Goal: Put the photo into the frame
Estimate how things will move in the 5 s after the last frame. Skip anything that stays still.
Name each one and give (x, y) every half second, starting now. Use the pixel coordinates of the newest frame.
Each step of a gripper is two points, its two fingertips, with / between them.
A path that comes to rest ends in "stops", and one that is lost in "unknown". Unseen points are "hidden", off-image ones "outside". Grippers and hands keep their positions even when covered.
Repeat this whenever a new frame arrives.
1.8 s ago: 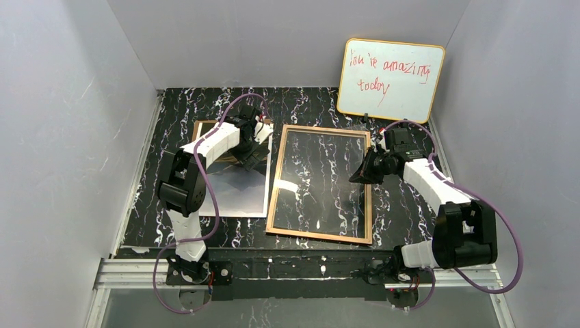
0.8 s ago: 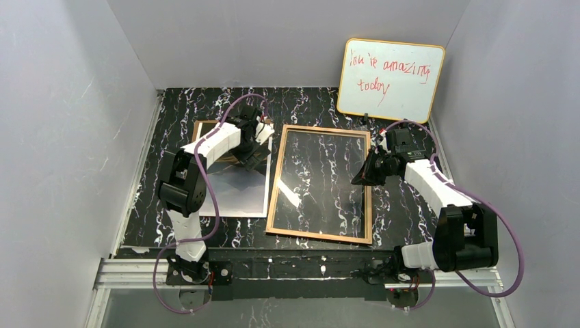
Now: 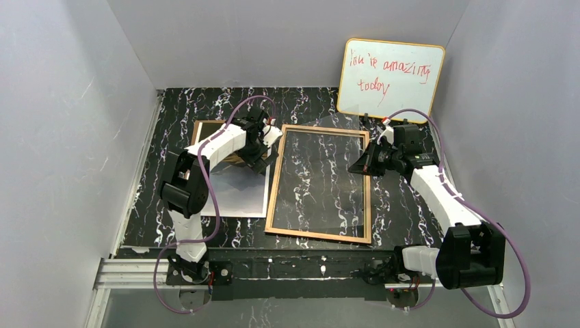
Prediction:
left gripper: (259, 173)/(275, 157) (260, 174)/(277, 158) (261, 175)/(277, 159) (261, 175)/(277, 159) (261, 175)/(277, 159) (263, 174)/(280, 157) (269, 170)/(287, 153) (263, 163)/(282, 147) (231, 156)/(247, 141) (193, 165)/(203, 150) (188, 168)/(197, 153)
right gripper: (348, 169)/(350, 171) (346, 171)/(348, 172) (344, 172)/(348, 174) (342, 172)/(354, 177) (344, 172)/(363, 179) (346, 171)/(366, 178) (350, 166)/(370, 176) (338, 161)/(359, 171) (290, 156)/(310, 163) (239, 166)/(259, 169) (249, 170)/(267, 173)

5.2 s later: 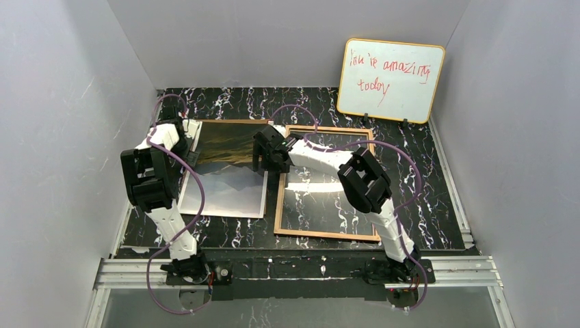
right gripper: (255, 170)/(271, 173) (247, 169)/(264, 171) (244, 173)/(261, 174) (242, 175)/(259, 175) (243, 176)/(259, 175) (245, 174)/(260, 173) (246, 165)/(262, 169) (251, 162)/(265, 167) (253, 155)/(265, 162) (253, 153)/(264, 161) (249, 152)/(259, 160)

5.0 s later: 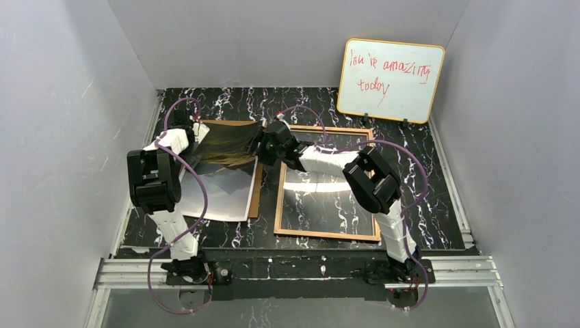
landscape photo: (220, 170) (219, 169) (233, 156) (308, 108) (352, 137) (359, 172) (348, 182) (342, 186) (344, 184) (343, 183) (335, 182)
left gripper: (191, 169)/(201, 155) (191, 169)/(201, 155) (187, 165)/(197, 148) (189, 158)/(200, 132) (190, 160)/(201, 133) (191, 161)/(201, 134) (193, 163)/(202, 136) stops
right gripper: (248, 152)/(258, 159) (243, 156)/(252, 161) (260, 147)/(266, 151) (334, 105)/(338, 110) (356, 117)/(362, 119) (342, 141)/(348, 142) (332, 152)/(338, 155) (325, 158)/(332, 161) (323, 159)/(330, 161) (317, 157)/(330, 161) (306, 153)/(327, 160)

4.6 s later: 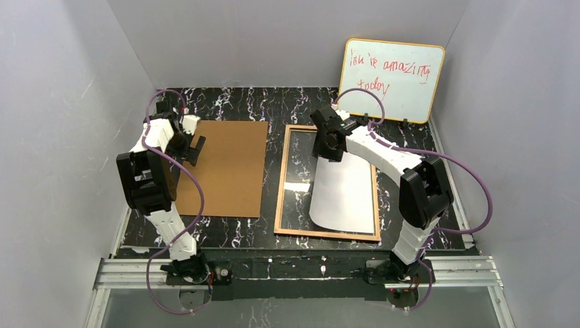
landscape photo: (342, 183) (333, 181) stops
brown backing board: (223, 168) (223, 168) (223, 168) (223, 168) (223, 168) (224, 168) (223, 165) (218, 158) (225, 161) (232, 160) (232, 134)
left gripper: (193, 165)/(203, 138) (193, 166)/(204, 138) (188, 163)/(198, 138) (170, 155)/(179, 135) (170, 160)/(179, 141) (177, 160)/(185, 141) (186, 161)/(195, 141) (189, 164)/(198, 145) (194, 167)/(203, 147) (200, 168)/(210, 142) (193, 164)/(208, 146)
right gripper: (314, 156)/(330, 161) (303, 152)/(325, 159) (291, 148)/(315, 157) (271, 147)/(293, 157) (245, 161)/(267, 167) (248, 163)/(268, 170) (239, 158)/(259, 165) (221, 149)/(239, 155) (231, 154)/(246, 159) (250, 158)/(255, 160) (252, 131)/(256, 134)

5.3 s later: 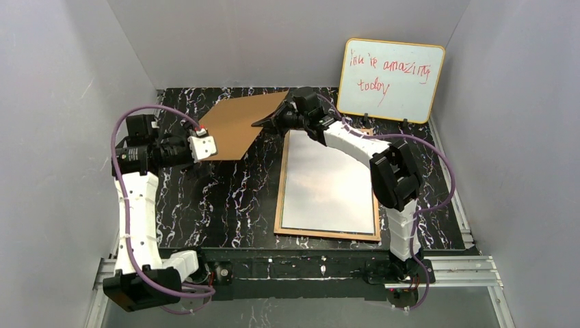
brown backing board: (233, 126) (224, 128) (227, 133) (235, 129) (245, 128) (252, 139) (250, 140) (249, 137) (256, 121) (305, 109) (344, 127)
left gripper: (196, 164)/(205, 152) (208, 168)/(212, 156) (214, 161)/(216, 149) (222, 143)/(223, 134) (230, 130)/(230, 124) (236, 139)/(236, 134) (239, 141)/(239, 135) (229, 136)/(234, 126) (215, 96)/(220, 69) (225, 109)/(229, 78) (257, 146)/(260, 117)
right gripper: (251, 124)/(256, 127) (243, 125)/(248, 128) (240, 129)/(246, 132) (257, 129)/(262, 133) (272, 128)/(276, 137) (277, 131)/(273, 156) (260, 139)/(261, 149) (255, 138)/(258, 146) (277, 120)/(281, 125) (334, 108)/(338, 111) (373, 120)/(376, 124)

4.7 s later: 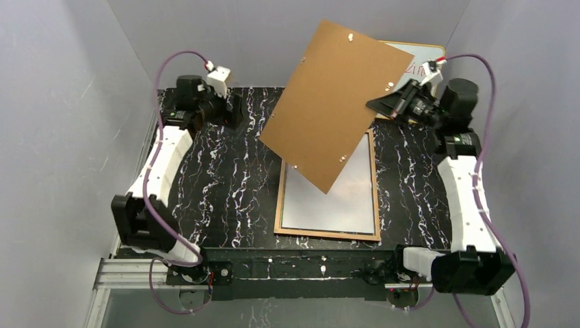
wooden picture frame: (328, 182) (328, 182) (328, 182) (327, 182) (314, 177) (300, 173) (293, 170) stops
landscape photo: (329, 181) (329, 181) (329, 181) (328, 181) (314, 176) (301, 172) (294, 169) stops
brown backing board: (335, 104) (351, 147) (348, 162) (345, 163) (335, 171) (322, 172) (306, 170) (296, 166) stops
left gripper: (235, 127)/(238, 97) (277, 163)/(279, 136) (283, 168)/(286, 141) (284, 167)/(286, 140) (272, 158)/(276, 135) (254, 148)/(257, 124) (239, 140)/(238, 113) (235, 149)/(233, 123) (238, 160)/(235, 135) (242, 166)/(240, 141) (243, 165)/(243, 141)
right gripper: (366, 103)/(370, 107) (379, 136)/(381, 139) (378, 143)/(380, 147) (376, 144)/(379, 148) (368, 151)/(371, 155) (357, 152)/(360, 155) (343, 148)/(346, 151) (333, 144)/(336, 146) (329, 145)/(332, 148) stops

